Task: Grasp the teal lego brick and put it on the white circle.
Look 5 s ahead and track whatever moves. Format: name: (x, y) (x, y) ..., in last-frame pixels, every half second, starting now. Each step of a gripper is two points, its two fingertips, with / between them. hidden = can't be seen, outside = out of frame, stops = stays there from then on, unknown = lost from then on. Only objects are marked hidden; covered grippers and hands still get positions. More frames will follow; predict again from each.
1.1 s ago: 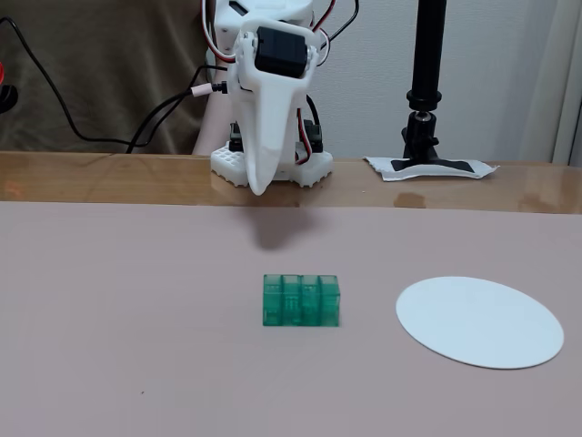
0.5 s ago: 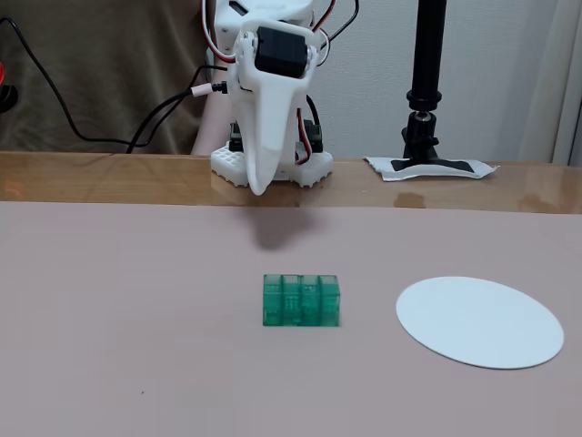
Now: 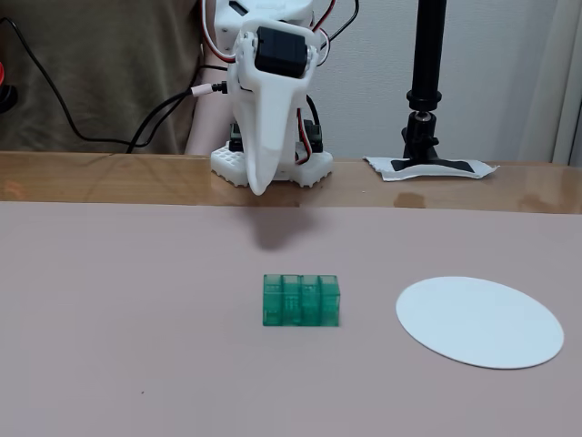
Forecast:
teal translucent lego brick: (301, 300) (301, 300) (301, 300) (301, 300) (301, 301) (300, 300) (301, 269) (369, 178) (479, 219) (473, 285) (480, 291)
white robot gripper: (258, 193)/(256, 186) (258, 193)/(256, 186) (266, 167)/(263, 162) (282, 161)/(276, 157) (308, 216)/(286, 202) (328, 317)/(283, 282) (307, 293)/(283, 264) (382, 199)/(351, 179) (504, 243)/(457, 222) (493, 310)/(450, 286) outside

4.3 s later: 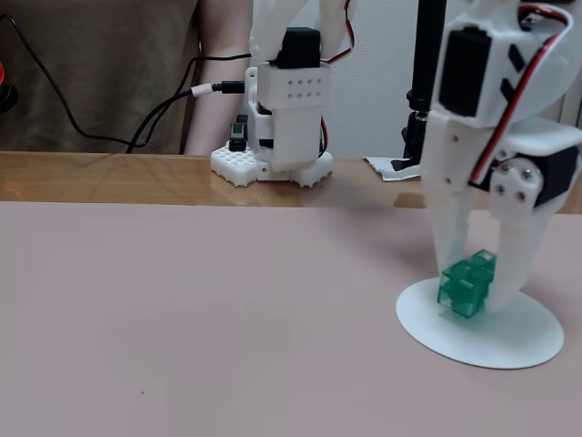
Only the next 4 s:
teal translucent lego brick: (470, 283) (477, 289) (485, 295) stops
white robot gripper: (493, 310)/(450, 286) outside outside outside (286, 167)/(282, 162) (282, 183)/(278, 177) (279, 194)/(275, 187) stops

